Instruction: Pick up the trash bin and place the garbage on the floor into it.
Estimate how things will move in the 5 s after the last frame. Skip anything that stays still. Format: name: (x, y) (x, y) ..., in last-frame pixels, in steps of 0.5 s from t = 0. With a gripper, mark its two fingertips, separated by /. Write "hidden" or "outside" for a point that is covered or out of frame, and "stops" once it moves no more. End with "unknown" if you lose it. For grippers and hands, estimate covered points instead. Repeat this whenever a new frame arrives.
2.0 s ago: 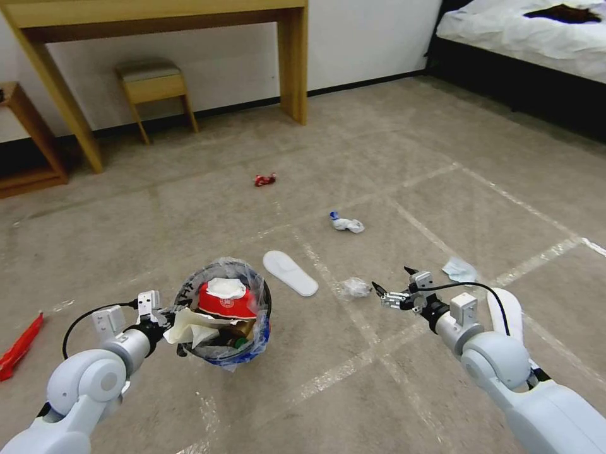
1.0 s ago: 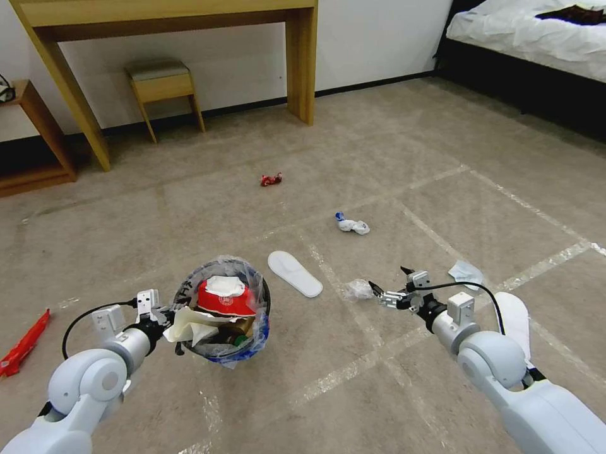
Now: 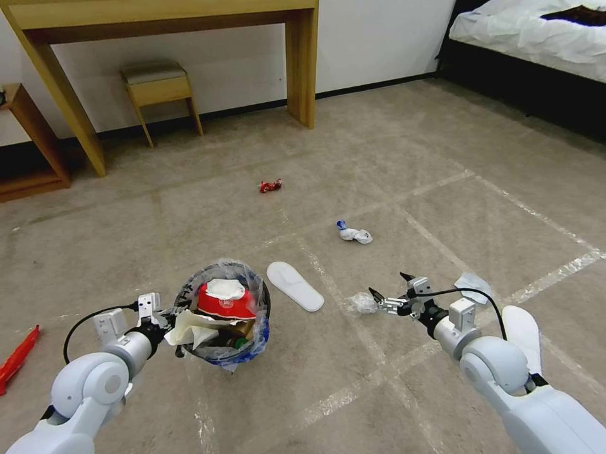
red trash bin with plastic liner: (223, 314) (223, 310) (213, 312) (206, 304) (202, 294) (200, 294) (199, 297) (201, 301) (204, 303) (212, 302) (226, 304)
crumpled clear plastic wrap: (362, 304) (366, 325) (369, 337) (369, 337) (369, 337) (369, 337) (369, 337) (367, 340) (367, 339) (376, 316) (385, 263)
white disposable slipper: (295, 287) (295, 305) (295, 315) stops
robot's left gripper: (189, 303)/(190, 303) (190, 300)/(190, 300) (181, 301)/(181, 301) (177, 287)/(178, 287) (169, 282)/(169, 282) (167, 283)/(167, 283) (166, 287)/(166, 287) (167, 291)/(167, 291) (169, 293)/(170, 293) (180, 292)/(180, 292) (195, 285)/(195, 285)
robot's right gripper: (402, 275)/(370, 289) (396, 272)/(365, 286) (407, 266)/(377, 285) (395, 297)/(379, 323) (374, 312)/(364, 341) (375, 311)/(366, 339) (376, 316)/(366, 344) (379, 324)/(368, 352) (375, 331)/(368, 349) (372, 326)/(371, 328) (398, 264)/(398, 264)

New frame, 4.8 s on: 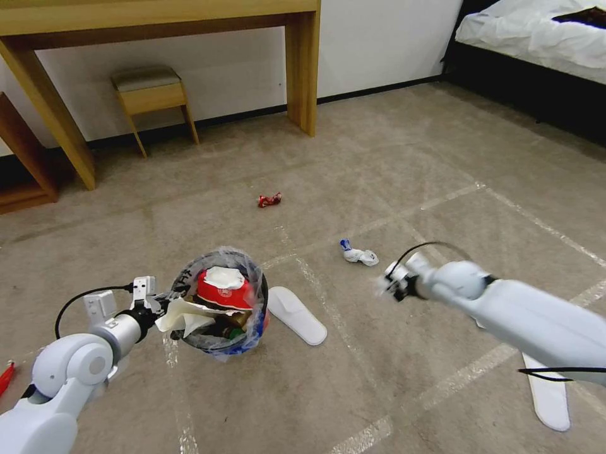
red trash bin with plastic liner: (220, 302) (237, 307) (266, 303) (284, 308) (289, 310) (285, 306) (282, 307) (281, 307) (281, 306) (282, 307) (262, 302)
crumpled clear plastic wrap: (387, 285) (382, 230) (360, 204) (306, 218) (268, 262) (267, 275) (276, 269) (288, 273) (299, 288) (297, 292) (280, 291)
robot's left gripper: (188, 287)/(188, 287) (205, 287)/(206, 287) (241, 281)/(242, 281) (256, 289)/(256, 289) (258, 291)/(258, 291) (249, 289)/(250, 289) (245, 291)/(245, 291) (245, 292)/(245, 292) (245, 290)/(245, 290) (246, 292)/(246, 292) (227, 289)/(228, 289)
robot's right gripper: (386, 288)/(386, 288) (383, 230)/(383, 230) (357, 200)/(356, 200) (289, 216)/(289, 217) (260, 266)/(259, 266) (268, 277)/(267, 278) (280, 264)/(270, 277) (296, 256)/(271, 291) (295, 262)/(269, 301) (293, 259)/(268, 297) (316, 218)/(288, 254)

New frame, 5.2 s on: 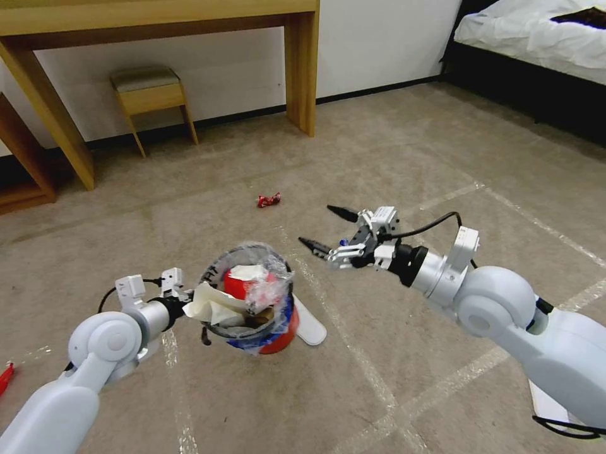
red trash bin with plastic liner: (249, 299) (224, 289) (199, 278) (191, 274) (195, 272) (199, 275) (204, 278) (202, 284) (206, 282) (210, 281) (214, 280)
crumpled clear plastic wrap: (269, 288) (243, 278) (218, 268) (211, 264) (216, 265) (221, 269) (225, 272) (225, 278) (229, 278) (233, 279) (237, 279)
robot's left gripper: (214, 286)/(214, 286) (190, 286)/(190, 286) (159, 271)/(159, 271) (151, 266)/(152, 266) (159, 265)/(159, 265) (165, 268)/(165, 267) (168, 270)/(169, 270) (166, 276)/(167, 276) (170, 276)/(171, 276) (175, 273)/(175, 273) (179, 272)/(179, 272)
robot's right gripper: (332, 207)/(304, 238) (370, 241)/(345, 265) (327, 321)/(304, 342) (307, 308)/(286, 327) (315, 298)/(296, 317) (301, 300)/(281, 318) (298, 305)/(279, 324) (301, 309)/(283, 328) (304, 309)/(288, 325) (309, 309)/(296, 320) (304, 313)/(302, 315)

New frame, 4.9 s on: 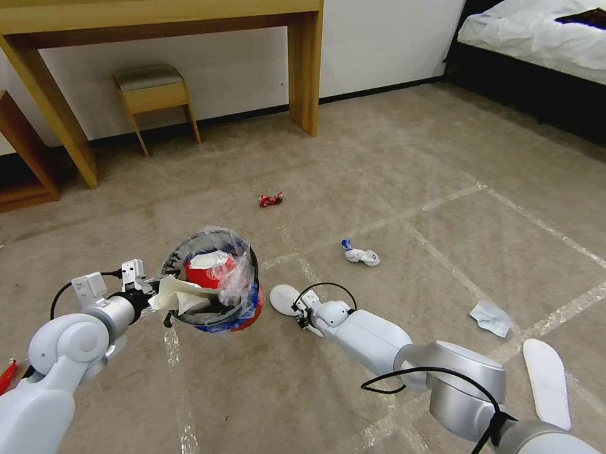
red trash bin with plastic liner: (213, 280) (216, 279) (227, 280) (245, 281) (271, 274) (281, 281) (284, 286) (285, 287) stops
crumpled clear plastic wrap: (237, 279) (239, 279) (248, 280) (265, 281) (289, 273) (298, 281) (301, 287) (302, 290) (302, 295) (302, 298) (304, 300)
white disposable slipper: (299, 310) (298, 294) (305, 246) (316, 184) (310, 151) (296, 148) (287, 167) (287, 204) (291, 225) (287, 236) (272, 228)
robot's left gripper: (178, 272)/(179, 272) (183, 271)/(183, 271) (193, 273)/(193, 273) (206, 271)/(206, 271) (244, 254)/(244, 254) (256, 260)/(256, 260) (258, 263)/(259, 263) (255, 266)/(256, 266) (254, 266)/(255, 266) (256, 265)/(257, 265) (259, 267)/(260, 267)
robot's right gripper: (304, 313)/(300, 317) (298, 300)/(298, 300) (333, 249)/(333, 249) (331, 185)/(331, 185) (304, 166)/(303, 166) (294, 156)/(294, 156) (270, 188)/(270, 188) (281, 220)/(280, 220) (288, 237)/(288, 237) (283, 246)/(283, 246) (269, 240)/(269, 241)

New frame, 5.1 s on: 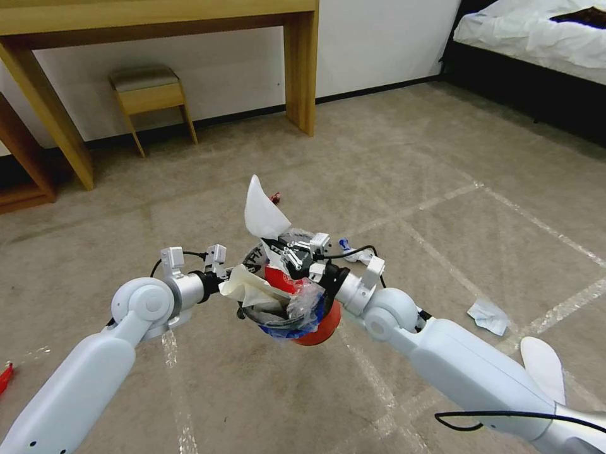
red trash bin with plastic liner: (290, 288) (288, 288) (282, 289) (278, 290) (280, 292) (282, 293) (279, 289) (274, 288) (270, 286) stops
crumpled clear plastic wrap: (305, 300) (303, 298) (301, 305) (300, 310) (303, 310) (303, 307) (298, 298) (292, 298) (286, 298) stops
white disposable slipper: (268, 225) (260, 219) (268, 235) (274, 247) (273, 242) (269, 236) (260, 230) (249, 238) (241, 250) (245, 252) (233, 252)
robot's left gripper: (259, 268)/(259, 268) (256, 270)/(256, 269) (255, 266)/(255, 266) (253, 266)/(254, 265) (258, 267)/(258, 266) (257, 272)/(257, 272) (250, 271)/(251, 271) (245, 274)/(246, 274) (242, 269)/(242, 269) (241, 268)/(241, 268) (237, 270)/(237, 270)
robot's right gripper: (265, 236)/(265, 236) (258, 229)/(257, 229) (269, 252)/(269, 252) (273, 257)/(273, 257) (272, 255)/(272, 255) (266, 246)/(266, 246) (259, 238)/(259, 238) (250, 231)/(250, 231) (242, 262)/(242, 262) (246, 264)/(246, 264) (249, 253)/(240, 264)

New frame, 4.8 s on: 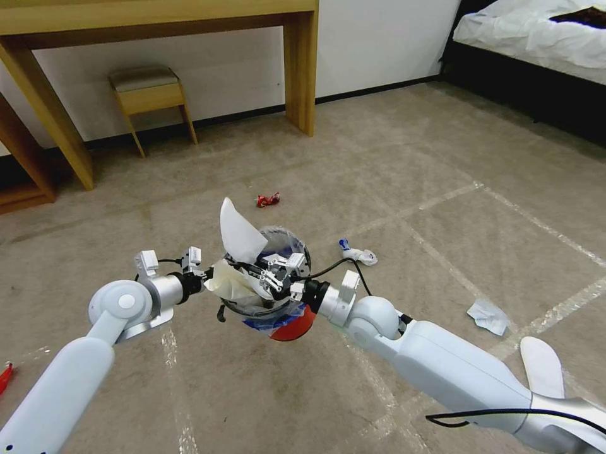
red trash bin with plastic liner: (268, 284) (265, 287) (262, 290) (258, 294) (249, 299) (233, 300) (226, 301) (228, 301) (231, 300) (232, 299) (234, 295)
crumpled clear plastic wrap: (283, 297) (281, 298) (280, 300) (279, 300) (271, 303) (256, 306) (248, 306) (251, 306) (253, 307) stops
white disposable slipper: (244, 248) (221, 256) (220, 258) (217, 261) (213, 266) (200, 268) (192, 270) (196, 270) (199, 269) stops
robot's left gripper: (239, 268)/(239, 267) (235, 269)/(236, 269) (235, 273)/(235, 273) (231, 276)/(231, 276) (220, 281)/(220, 281) (200, 285)/(201, 285) (196, 285)/(196, 285) (200, 282)/(200, 282) (203, 282)/(203, 282) (205, 281)/(205, 281) (205, 277)/(206, 277)
robot's right gripper: (247, 258)/(243, 263) (258, 246)/(239, 268) (268, 237)/(242, 266) (272, 234)/(247, 265) (306, 205)/(279, 231) (364, 219)/(335, 242) (390, 231)/(360, 253) (418, 242)/(389, 259) (411, 251)/(382, 267) (406, 253)/(378, 270) (402, 257)/(374, 274)

